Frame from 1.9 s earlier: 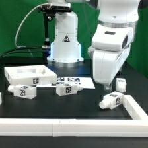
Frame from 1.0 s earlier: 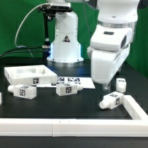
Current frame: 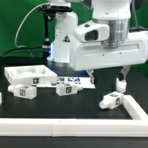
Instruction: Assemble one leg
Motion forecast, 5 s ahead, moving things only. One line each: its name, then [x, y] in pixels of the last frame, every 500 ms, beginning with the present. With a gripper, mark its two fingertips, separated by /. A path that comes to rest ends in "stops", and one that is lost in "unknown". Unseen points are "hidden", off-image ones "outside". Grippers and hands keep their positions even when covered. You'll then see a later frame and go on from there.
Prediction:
white table leg with tags: [112, 100] [112, 100] [112, 100] [114, 101] [118, 102] [119, 102] stops
gripper: [96, 83]/[119, 80] [101, 84]/[125, 86] [101, 91]/[124, 96] [105, 97]/[128, 100] [113, 98]/[119, 98] [114, 96]/[114, 96] [115, 100]/[123, 100] [112, 97]/[135, 97] [113, 92]/[136, 91] [108, 98]/[130, 97] [106, 101]/[128, 100]

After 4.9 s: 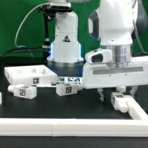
white table leg with tags: [119, 102] [119, 100] [113, 92] [107, 87] [102, 87] [99, 87] stops
gripper: [106, 101]/[128, 100] [112, 101]/[122, 100] [105, 88]/[114, 87] [101, 85]/[110, 85] [93, 86]/[101, 86] [92, 86]/[103, 86] [87, 67]/[106, 67] [85, 67]/[103, 66] [57, 65]/[76, 63] [52, 67]/[70, 65] [28, 66]/[46, 64]

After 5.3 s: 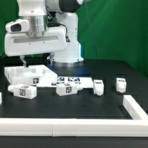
white square tabletop: [30, 75] [30, 75] [30, 75] [30, 75] [30, 75] [31, 75] [46, 71] [61, 72] [67, 77] [74, 80] [79, 85]
gripper: [28, 67]/[47, 64] [7, 68]/[26, 66] [3, 70]/[22, 68] outside/[16, 74] [0, 77]/[15, 75] [7, 76]/[9, 76] [24, 63]/[25, 63] [39, 70]/[40, 70] [38, 73]/[40, 73] [48, 78]/[50, 78] [48, 79]/[50, 79]

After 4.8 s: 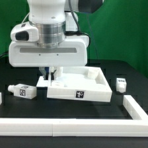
white square tabletop: [78, 84] [79, 87] [80, 90] [83, 94] [93, 101] [101, 107] [100, 108] stops
gripper: [48, 79]/[50, 79] [49, 85]/[51, 85] [50, 87]/[51, 87] [50, 88]/[52, 88] [59, 100]/[61, 100] [68, 105]/[70, 105] [66, 106]/[69, 106] [58, 98]/[81, 99] [64, 81]/[88, 82] [64, 81]/[88, 83] [55, 77]/[75, 79]

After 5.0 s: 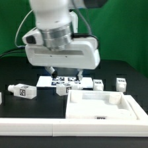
white table leg with tags: [69, 89] [69, 89] [69, 89] [69, 89] [69, 89] [69, 89] [69, 89] [68, 88] [72, 82] [77, 75] [82, 67]
gripper: [55, 77]/[75, 79] [54, 77]/[73, 79] [50, 74]/[64, 80] [56, 75]/[67, 80] [53, 73]/[64, 78] [51, 79]/[60, 85] [56, 83]/[66, 89] [58, 84]/[64, 89] [60, 77]/[65, 79] [67, 68]/[73, 70] [72, 62]/[80, 63]

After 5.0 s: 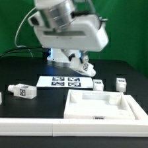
white table leg with tags: [82, 67] [88, 71] [103, 70] [111, 72] [114, 73] [123, 76] [127, 82] [128, 87] [126, 92] [126, 98] [128, 100]
gripper: [72, 62]/[80, 63] [82, 64]/[90, 64] [98, 60]/[108, 60] [105, 60]/[117, 60] [109, 62]/[121, 63] [117, 63]/[130, 64] [121, 66]/[134, 66] [122, 74]/[135, 75] [120, 80]/[133, 80] [119, 85]/[131, 86] [122, 89]/[135, 89]

